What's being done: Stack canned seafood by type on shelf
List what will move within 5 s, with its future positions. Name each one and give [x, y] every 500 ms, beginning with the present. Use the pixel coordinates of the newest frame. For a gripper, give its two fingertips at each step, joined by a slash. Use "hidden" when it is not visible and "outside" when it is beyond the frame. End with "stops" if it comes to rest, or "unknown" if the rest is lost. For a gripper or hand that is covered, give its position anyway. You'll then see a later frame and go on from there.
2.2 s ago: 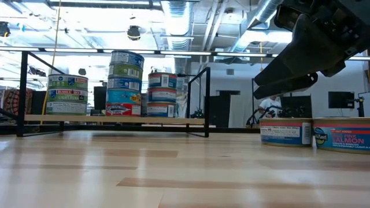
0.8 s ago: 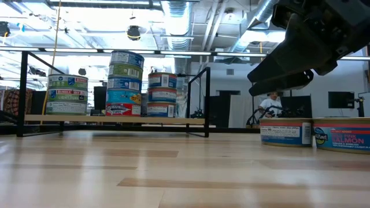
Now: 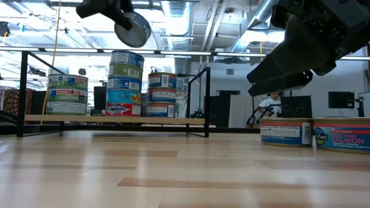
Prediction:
blue tuna can: [133, 29] [127, 36] [131, 41] [131, 46] [129, 47] [131, 44] [132, 47] stops
robot's left gripper: [134, 20]/[130, 26] [130, 27]/[125, 33] [133, 35]/[127, 41] [133, 42]/[128, 48] [132, 46]/[125, 54] [136, 38]/[126, 45] [126, 42]/[117, 48] [121, 39]/[113, 43] [113, 29]/[108, 30] [109, 23]/[105, 19] [101, 25]/[100, 20]
robot's right gripper: [247, 81]/[248, 93] [248, 80]/[249, 93] [247, 81]/[248, 93] [247, 81]/[248, 93] [247, 80]/[248, 93] [247, 80]/[248, 93] [247, 80]/[248, 93] [246, 79]/[247, 92] [177, 49]/[186, 60] [151, 40]/[163, 49] [155, 43]/[165, 52]

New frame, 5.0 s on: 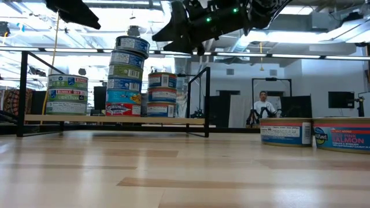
blue and pink salmon can: [286, 132] [286, 132] [286, 132] [286, 132] [286, 132] [286, 132] [286, 132] [272, 133] [236, 134] [214, 134] [214, 134]
robot's left gripper: [101, 25]/[100, 20] [104, 32]/[105, 28] [99, 36]/[99, 31] [98, 29]/[92, 20] [108, 32]/[99, 30] [118, 30]/[105, 28] [123, 65]/[105, 64] [134, 65]/[118, 63] [133, 65]/[115, 60] [127, 69]/[106, 61] [167, 84]/[165, 79]
robot's right gripper: [155, 43]/[165, 52] [150, 45]/[160, 53] [138, 44]/[149, 52] [148, 35]/[157, 44] [199, 57]/[204, 65] [255, 74]/[256, 80] [296, 107]/[296, 104] [304, 112]/[307, 108] [281, 135]/[286, 130] [223, 83]/[228, 87] [241, 100]/[243, 101]

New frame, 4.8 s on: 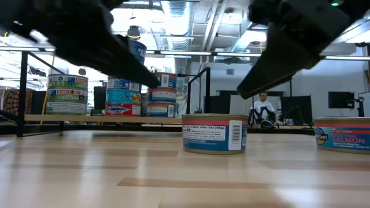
blue and pink salmon can: [214, 134] [214, 134] [214, 134] [213, 132] [205, 125] [198, 117] stops
robot's left gripper: [153, 80]/[145, 76] [184, 83]/[185, 76] [179, 95]/[163, 111] [196, 112]/[186, 133] [186, 132]/[185, 132] [183, 137]/[183, 137] [176, 146]/[176, 146] [157, 118]/[154, 121] [144, 105]/[132, 107] [141, 118]/[125, 126] [144, 115]/[130, 122]
robot's right gripper: [238, 92]/[240, 97] [244, 105]/[247, 107] [242, 95]/[243, 107] [239, 91]/[240, 105] [240, 92]/[241, 106] [241, 92]/[242, 106] [243, 91]/[243, 106] [244, 81]/[242, 98] [225, 60]/[227, 79] [203, 75]/[212, 88] [205, 84]/[214, 95]

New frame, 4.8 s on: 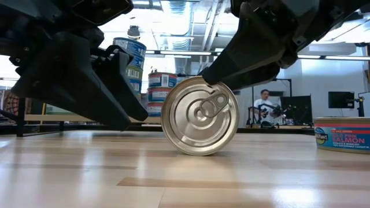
blue and pink salmon can: [200, 116] [201, 116] [196, 108] [185, 80] [184, 52] [179, 43] [165, 50] [162, 59] [164, 59] [166, 59] [164, 59]
robot's left gripper: [143, 117]/[127, 124] [144, 115]/[130, 122] [148, 45]/[135, 39] outside outside outside outside outside outside outside outside
robot's right gripper: [205, 79]/[214, 92] [204, 111]/[212, 115] [201, 108]/[204, 111] [187, 69]/[190, 79] [189, 42]/[191, 54] [185, 31]/[189, 44] [164, 37]/[168, 49] [163, 55]/[168, 65] [167, 51]/[171, 63] [168, 51]/[171, 63] [164, 50]/[168, 62]

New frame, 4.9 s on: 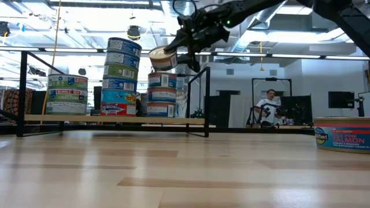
blue and pink salmon can: [164, 59] [163, 62] [163, 64] [162, 64] stops
robot's right gripper: [166, 49]/[169, 61] [164, 55]/[167, 68] [163, 55]/[168, 71] [163, 55]/[168, 71] [162, 54]/[168, 71] [165, 49]/[173, 70] [164, 52]/[173, 73] [164, 53]/[174, 74] [175, 55]/[185, 73] [201, 49]/[211, 67] [237, 49]/[236, 64]

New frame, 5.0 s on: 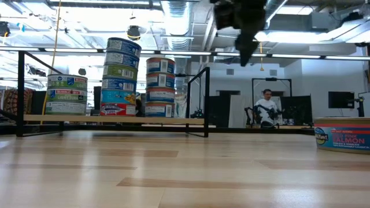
blue and pink salmon can: [346, 135] [346, 135] [346, 135] [343, 135] [232, 133] [230, 133] [233, 132] [241, 128] [244, 121] [244, 118] [244, 117]
robot's left gripper: outside outside outside [140, 29]/[129, 10] [144, 58]/[138, 49] [146, 70]/[146, 65] [159, 73]/[160, 67] [161, 71]/[161, 64] [164, 67]/[164, 59] [168, 62]/[168, 51] [181, 85]/[179, 81]
robot's right gripper: [237, 49]/[236, 64] [292, 83]/[287, 93] [364, 111]/[348, 113] outside [294, 127]/[276, 126] [243, 101]/[234, 102] [255, 125]/[249, 123] [269, 123]/[260, 119] [284, 147]/[269, 133] [278, 141]/[266, 130] [272, 132]/[262, 126]

